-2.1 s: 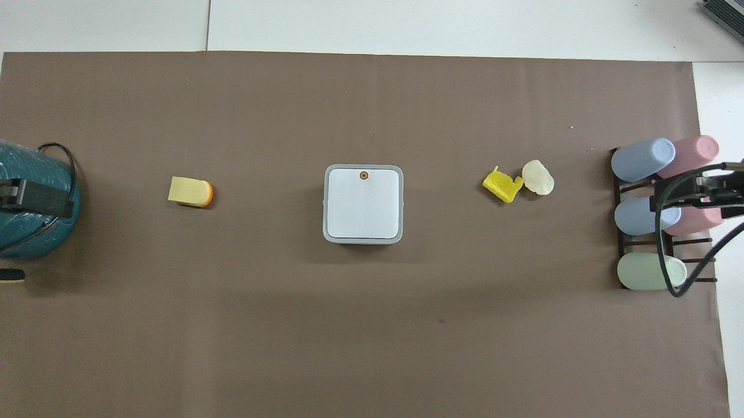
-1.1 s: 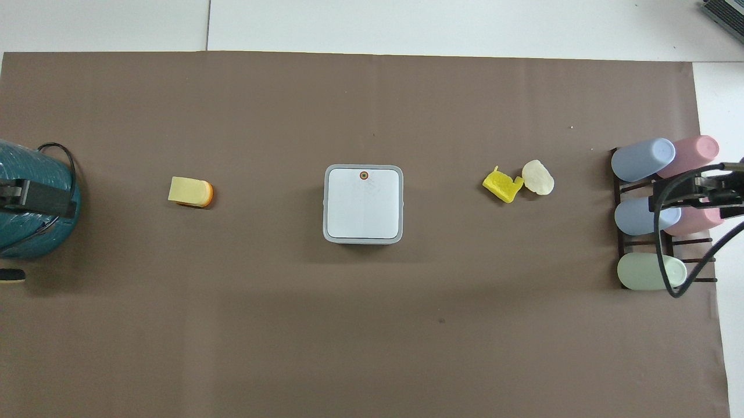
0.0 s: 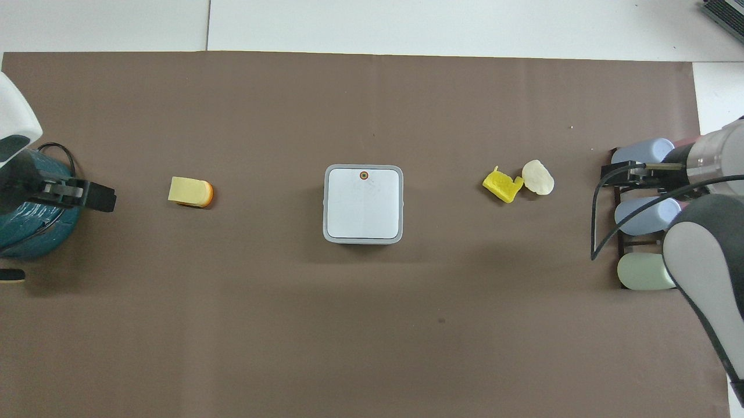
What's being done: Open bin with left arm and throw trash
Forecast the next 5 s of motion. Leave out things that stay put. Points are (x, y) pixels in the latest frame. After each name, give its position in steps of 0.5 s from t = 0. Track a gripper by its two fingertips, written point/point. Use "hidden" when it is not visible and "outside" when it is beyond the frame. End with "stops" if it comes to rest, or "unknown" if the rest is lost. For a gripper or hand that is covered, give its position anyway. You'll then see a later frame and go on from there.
white bin lid: (363, 203) (363, 203) (363, 203) (363, 203) (363, 203) (363, 210) (363, 228) stops
off-white scrap: (537, 176) (537, 176) (537, 176) (537, 176) (540, 172) (542, 160) (539, 146) (415, 167) (381, 186) (362, 210) (360, 208)
robot's left gripper: (128, 188)/(109, 184) (215, 173)/(214, 173) (312, 162)/(312, 162) (360, 177)/(360, 177) (368, 173)/(367, 173) (353, 184)/(353, 184) (284, 190)/(284, 190) (253, 182)/(238, 182) (233, 177)/(187, 175) (216, 174)/(173, 168) (210, 182)/(170, 173)
robot's right gripper: (636, 177)/(586, 172) (577, 165)/(537, 161) (568, 167)/(529, 165) (557, 171)/(522, 171) (535, 172)/(527, 172) (551, 149)/(547, 148) (524, 137)/(519, 135) (415, 158)/(411, 155) (379, 185)/(375, 183) (389, 195)/(362, 179) (399, 190)/(360, 165)

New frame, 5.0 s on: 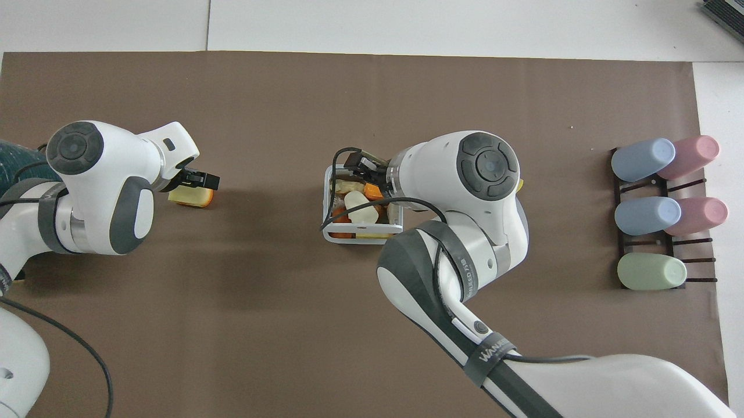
pale yellow wedge with orange end: (191, 192) (191, 192) (196, 183) (250, 171) (296, 175) (344, 187) (356, 194) (373, 206) (368, 205) stops
bright yellow crumpled scrap: (502, 185) hidden (502, 185) (502, 187) (503, 192) (502, 194) (514, 175) (523, 170) (508, 171) (417, 180) (382, 195)
robot's left gripper: (210, 182)/(170, 173) (207, 190)/(176, 183) (203, 178)/(196, 175) (258, 165)/(253, 163) (308, 169)/(303, 168) (366, 181)/(351, 180) (380, 180)/(336, 178) (400, 185)/(355, 186) (365, 180)/(318, 178) (272, 182)/(218, 177) (168, 191)/(109, 180)
robot's right gripper: (399, 190)/(360, 165) (510, 150)/(470, 132) (529, 174)/(489, 163) (527, 186)/(488, 176) (516, 189)/(487, 181) (501, 184)/(500, 183) (513, 165)/(512, 165) (524, 156)/(523, 156) (500, 150)/(498, 149) (410, 170)/(409, 169) (389, 188)/(386, 185)

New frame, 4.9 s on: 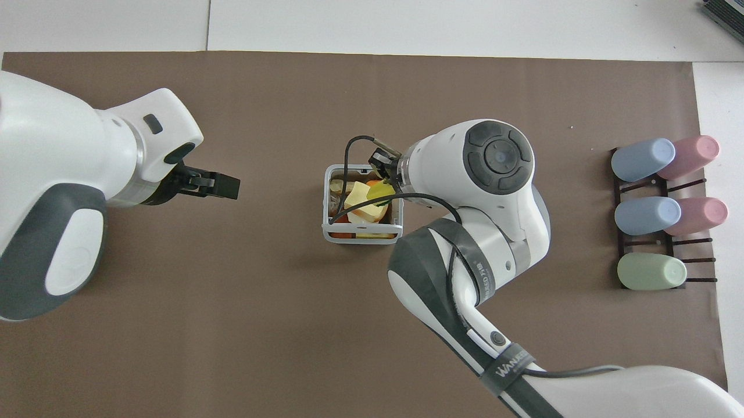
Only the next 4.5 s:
bright yellow crumpled scrap: (382, 194) (378, 201) (369, 205) (360, 207) (355, 207) stops
robot's left gripper: (181, 190)/(122, 179) (103, 193)/(36, 182) (81, 205)/(10, 195) (73, 205)/(2, 196) (56, 204)/outside stops
robot's right gripper: (390, 186)/(386, 184) (382, 192)/(378, 189) (373, 195)/(369, 192) (371, 197)/(362, 190) (387, 200)/(353, 171) (428, 177)/(390, 148) (570, 132)/(521, 115) (642, 153)/(583, 137) (743, 189)/(673, 176) (726, 200)/(660, 192)

